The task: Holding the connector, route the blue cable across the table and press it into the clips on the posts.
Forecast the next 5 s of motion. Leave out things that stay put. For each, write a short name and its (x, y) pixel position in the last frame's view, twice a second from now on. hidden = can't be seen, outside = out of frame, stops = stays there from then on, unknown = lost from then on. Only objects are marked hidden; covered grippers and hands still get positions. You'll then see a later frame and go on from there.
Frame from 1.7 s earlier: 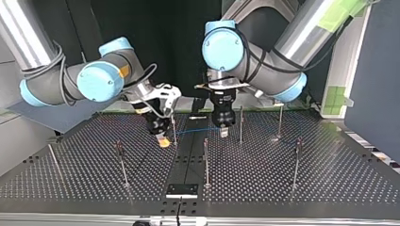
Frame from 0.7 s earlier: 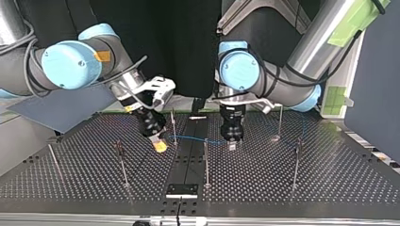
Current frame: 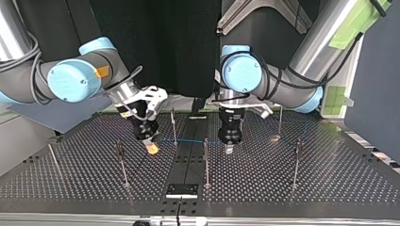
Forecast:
blue cable with connector: (242, 134) (242, 135) (242, 137) (241, 136) (239, 135) (238, 133) (238, 130) stops
robot's left gripper: (228, 152) (233, 159) (239, 170) (238, 168) (236, 162) (231, 149) (223, 130) (205, 131) (175, 125) (172, 132) (172, 143)
robot's right gripper: (157, 143) (154, 145) (151, 149) (151, 154) (150, 160) (150, 160) (150, 160) (147, 160) stops

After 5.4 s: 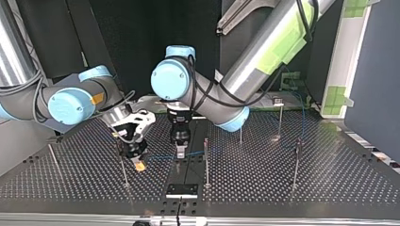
blue cable with connector: (235, 129) (235, 129) (235, 129) (235, 129) (234, 127) (234, 123) (233, 120) (233, 116) (233, 113) (231, 114) (230, 116)
robot's left gripper: (179, 151) (179, 157) (183, 158) (184, 157) (185, 150) (189, 137) (185, 126) (185, 117) (190, 103) (186, 107) (186, 118)
robot's right gripper: (145, 161) (144, 161) (144, 161) (144, 161) (145, 160) (148, 149) (151, 135) (148, 122) (151, 111) (151, 111) (146, 116)

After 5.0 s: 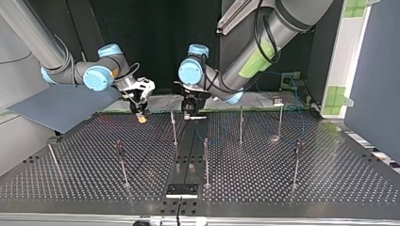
blue cable with connector: (230, 116) (228, 118) (225, 120) (224, 119) (221, 119) (219, 119) stops
robot's left gripper: (186, 118) (189, 124) (190, 132) (190, 124) (182, 114) (169, 103) (143, 94) (153, 101) (153, 112) (153, 118) (150, 122)
robot's right gripper: (146, 116) (141, 118) (135, 121) (133, 121) (128, 120) (123, 119) (117, 121) stops

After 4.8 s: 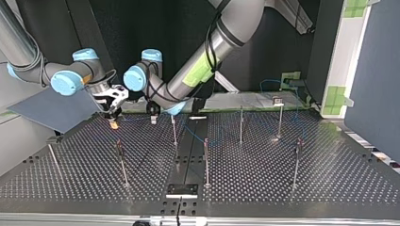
blue cable with connector: (217, 119) (216, 119) (214, 119) (210, 120) (205, 122) (201, 124) (198, 126) (197, 127) stops
robot's left gripper: (153, 119) (149, 121) (152, 117) (146, 120) (135, 133) (132, 142) (135, 145) (138, 142) (134, 132) (137, 147) (142, 158)
robot's right gripper: (119, 122) (119, 122) (113, 127) (105, 132) (96, 135) (88, 140) (85, 144) (84, 148) (86, 146) (84, 147) (83, 151)

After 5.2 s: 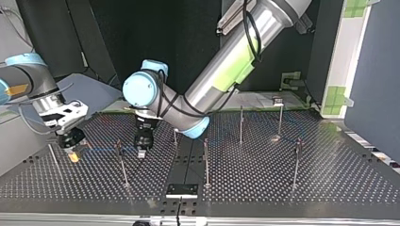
robot's left gripper: (140, 156) (141, 146) (134, 125) (123, 115) (125, 117) (134, 117) (140, 111) (157, 110) (172, 103) (180, 90) (187, 76)
robot's right gripper: (82, 153) (82, 155) (82, 155) (83, 155) (85, 154) (88, 154) (89, 154) (91, 154) stops

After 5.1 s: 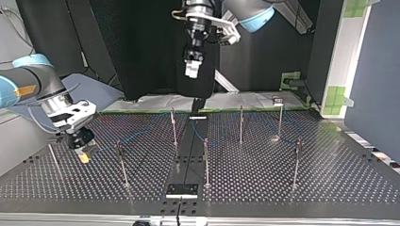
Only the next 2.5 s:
robot's left gripper: (189, 74) (200, 61) (210, 49) stops

